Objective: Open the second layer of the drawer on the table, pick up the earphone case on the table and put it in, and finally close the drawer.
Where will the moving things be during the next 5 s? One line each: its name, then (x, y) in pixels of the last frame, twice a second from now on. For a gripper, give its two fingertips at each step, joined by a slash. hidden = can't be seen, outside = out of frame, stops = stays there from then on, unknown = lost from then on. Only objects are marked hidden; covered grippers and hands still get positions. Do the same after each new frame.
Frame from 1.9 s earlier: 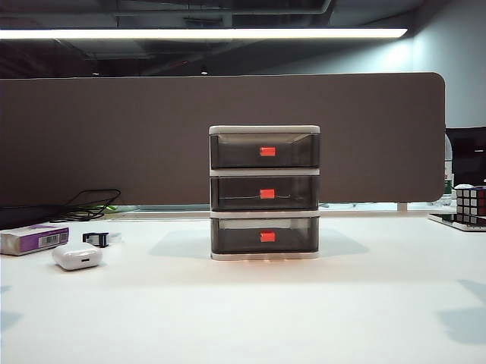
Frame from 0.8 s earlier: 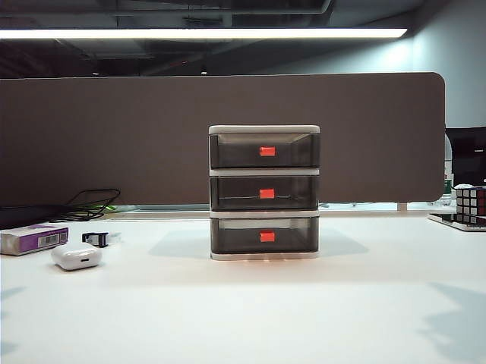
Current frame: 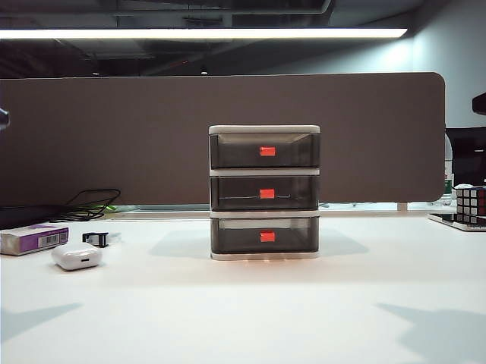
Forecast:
left gripper: (8, 115)/(8, 122) (3, 152)/(3, 158) (31, 141)/(31, 148) (81, 135)/(81, 141) (170, 134)/(170, 139) (215, 155)/(214, 161) (253, 171)/(245, 197) (280, 170)/(267, 210) (278, 164)/(265, 206) (271, 167)/(263, 212) (267, 170)/(264, 215)
right gripper: (473, 101)/(473, 109) (458, 118)/(458, 125) (429, 88)/(429, 94) (380, 63)/(381, 68) (319, 54)/(320, 60) (278, 69)/(279, 74) (264, 84)/(266, 88) (261, 99)/(262, 103) (258, 117)/(260, 121) stops

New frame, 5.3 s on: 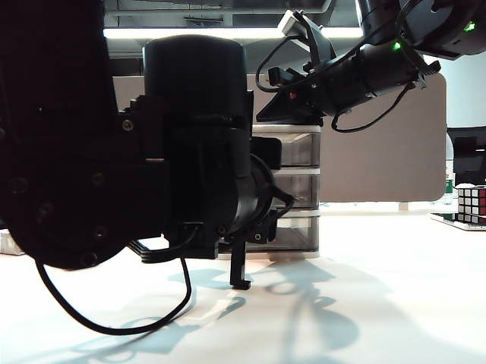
left gripper: (270, 170)/(268, 215) (273, 170)/(271, 215) (273, 181)/(272, 204) (274, 190)/(273, 197) (275, 184)/(273, 205) (273, 171)/(269, 217) (271, 169)/(267, 214) (273, 176)/(270, 207) (277, 187)/(276, 195) (283, 187)/(282, 195) (282, 187)/(282, 194)

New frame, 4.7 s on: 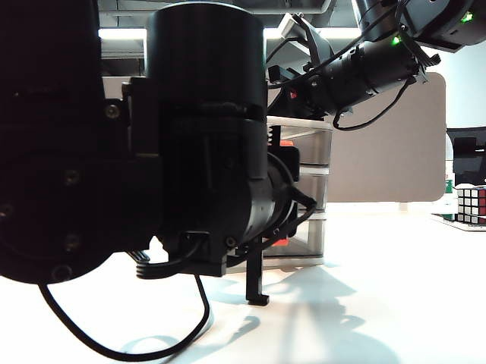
translucent second drawer with red handle: (269, 193) (267, 194) (265, 194) (266, 195) (267, 195) (266, 194) (270, 195) (277, 195) (310, 200) (334, 205) (343, 209)
left gripper: (283, 187)/(282, 195) (282, 186)/(281, 193) (281, 185)/(281, 192) (283, 186)/(283, 192) (289, 185)/(288, 192) (292, 184)/(291, 191) (299, 185)/(298, 192) (311, 186)/(310, 193) (368, 193)/(366, 202) (431, 186)/(417, 219) (483, 168)/(452, 238)
right gripper: (258, 113)/(260, 117) (239, 112)/(241, 115) (220, 110)/(222, 114) (214, 113)/(216, 117) (210, 114)/(212, 118) (205, 114)/(206, 118) stops

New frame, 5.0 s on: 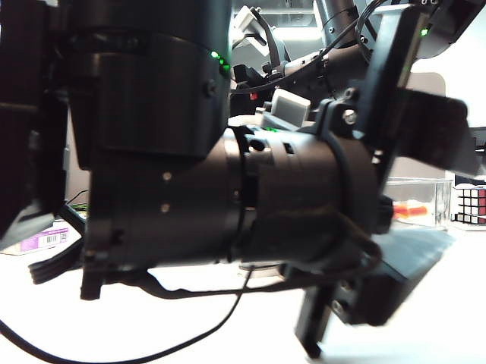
translucent second drawer with red handle: (343, 209) (343, 209) (343, 209) (343, 209) (343, 209) (331, 207) (313, 205) (295, 204) (289, 203) stops
left gripper: (483, 168)/(452, 238) (484, 4)/(470, 59) outside outside outside outside (87, 183)/(40, 210) (93, 206)/(44, 226) (90, 243)/(41, 248) (98, 256)/(51, 256) (101, 257)/(66, 255)
right gripper: (207, 117)/(209, 121) (207, 118)/(208, 122) (226, 80)/(229, 84) (258, 65)/(261, 69) (264, 102)/(268, 107) (255, 126)/(260, 131) (243, 134)/(247, 139) (231, 134)/(234, 138) (223, 132)/(227, 136) (219, 126)/(222, 131) (217, 124)/(220, 129)

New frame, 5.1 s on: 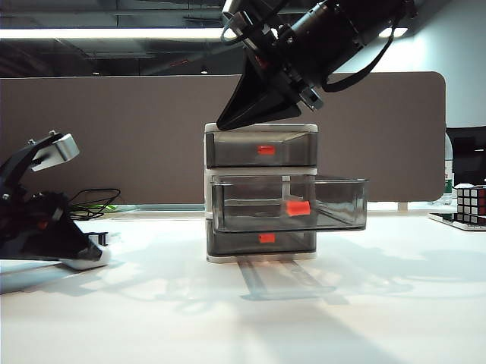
white earphone case: (84, 256) (102, 255) (104, 255) (109, 256) (109, 256) (108, 256) (107, 255) (96, 209) (102, 114) (178, 94) (252, 108)
left gripper: (100, 257)/(68, 255) (103, 243)/(97, 242) (115, 250)/(76, 259) (136, 254)/(92, 254) (143, 256)/(98, 251) (142, 256)/(101, 251) (139, 256)/(104, 252) (130, 207)/(95, 207) (142, 106)/(106, 114) (219, 87)/(183, 98) (290, 97)/(251, 112)
right gripper: (217, 124)/(220, 129) (216, 122)/(219, 127) (216, 120)/(219, 125) (215, 117)/(218, 123) (219, 114)/(222, 119) (221, 114)/(224, 119) (222, 115)/(225, 120) (222, 115)/(226, 120) (220, 104)/(223, 108) (247, 98)/(250, 103) (254, 104)/(257, 108)

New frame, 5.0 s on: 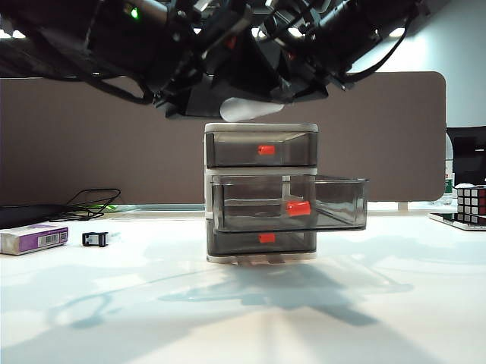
small three-drawer plastic cabinet: (261, 193) (261, 193) (261, 193) (261, 193) (261, 192) (260, 192) (258, 192) (254, 191) (250, 191) (247, 190) (245, 190)
translucent second drawer with red handle: (289, 203) (289, 203) (289, 203) (289, 203) (282, 200) (274, 198) (266, 195) (257, 193) (252, 192) (247, 192) (245, 192)
white earphone case: (252, 108) (255, 141) (258, 174) (261, 206) (256, 203) (252, 201) (247, 198) (242, 196) (239, 195) stops
left gripper: (290, 97)/(251, 112) (294, 106)/(253, 123) (298, 115)/(255, 134) (302, 124)/(257, 144) (291, 153)/(263, 166) (281, 183)/(268, 188) (275, 195)/(268, 196) (258, 182)/(252, 183) (237, 151)/(231, 152) (216, 119)/(209, 122) (151, 58)/(143, 59)
right gripper: (254, 104)/(257, 108) (255, 110)/(258, 114) (256, 116)/(259, 120) (257, 121)/(260, 125) (256, 122)/(259, 125) (256, 122)/(259, 126) (255, 123)/(258, 127) (253, 124)/(256, 127) (261, 120)/(264, 123) (268, 117)/(271, 120) (299, 67)/(302, 71)

